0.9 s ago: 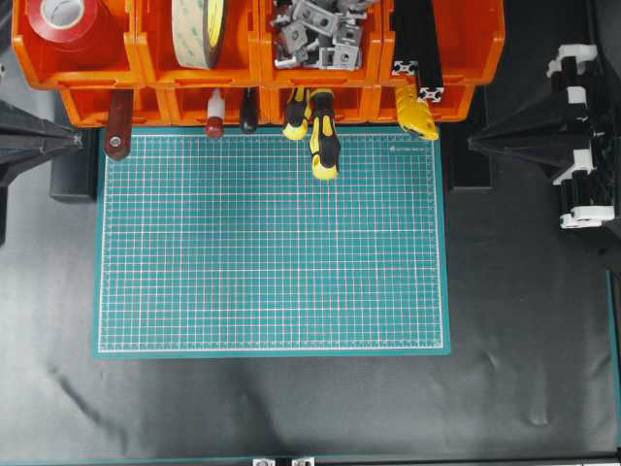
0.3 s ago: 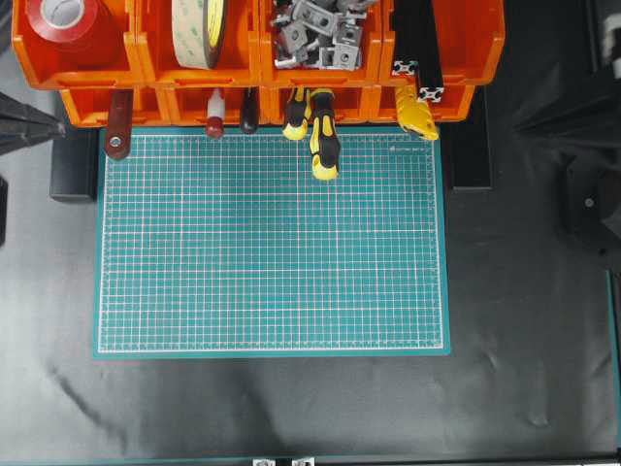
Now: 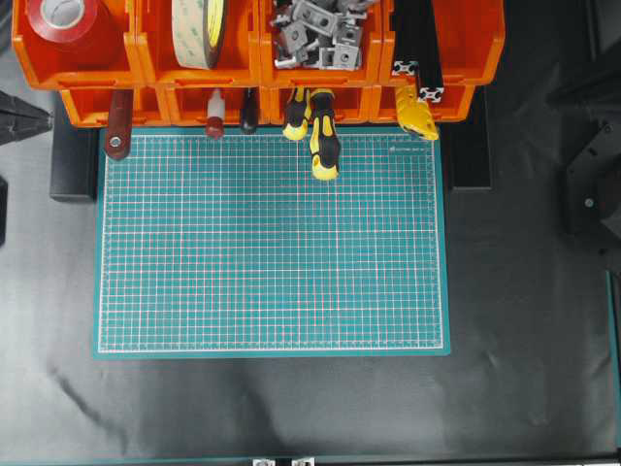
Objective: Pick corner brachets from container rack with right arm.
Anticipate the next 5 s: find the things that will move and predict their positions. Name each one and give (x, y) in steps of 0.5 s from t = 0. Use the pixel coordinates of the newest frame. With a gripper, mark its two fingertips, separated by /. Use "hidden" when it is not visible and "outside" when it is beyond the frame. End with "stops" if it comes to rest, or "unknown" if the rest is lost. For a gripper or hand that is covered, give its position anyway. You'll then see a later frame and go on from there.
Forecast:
left gripper: (52, 119)/(52, 124) (73, 135)/(73, 140) (70, 135)/(70, 140) (74, 137)/(74, 142) (74, 139)/(74, 143) (73, 141)/(73, 146) (69, 142)/(69, 146) (68, 142)/(68, 147) (67, 143)/(67, 148) (66, 143)/(66, 148) (62, 142)/(62, 147)
right gripper: (546, 97)/(546, 101) (478, 29)/(478, 33) (382, 2)/(382, 8) (359, 2)/(358, 20) (332, 2)/(327, 39) (315, 2)/(310, 43) (312, 2)/(308, 39) (310, 2)/(308, 30) (310, 2)/(309, 25) (310, 1)/(308, 23) (310, 0)/(308, 16)

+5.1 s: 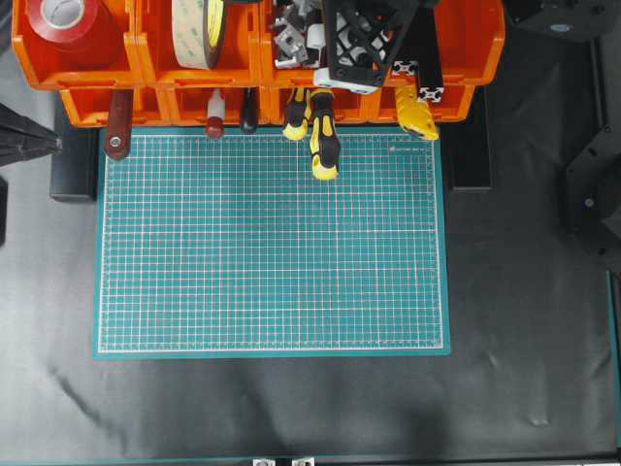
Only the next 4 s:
grey metal corner bracket: (310, 5) hidden hidden hidden hidden (400, 245) (364, 282) hidden hidden
left gripper: (61, 142)/(61, 147) (60, 142)/(60, 147) (50, 137)/(50, 142) (48, 137)/(48, 142) (47, 138)/(47, 143) (45, 143)/(45, 148) (44, 153)/(44, 157) stops
right gripper: (310, 0)/(309, 15) outside outside outside (375, 84)/(375, 111) (390, 230)/(388, 258) (352, 270)/(352, 292) (321, 270)/(321, 292) (303, 270)/(303, 292)

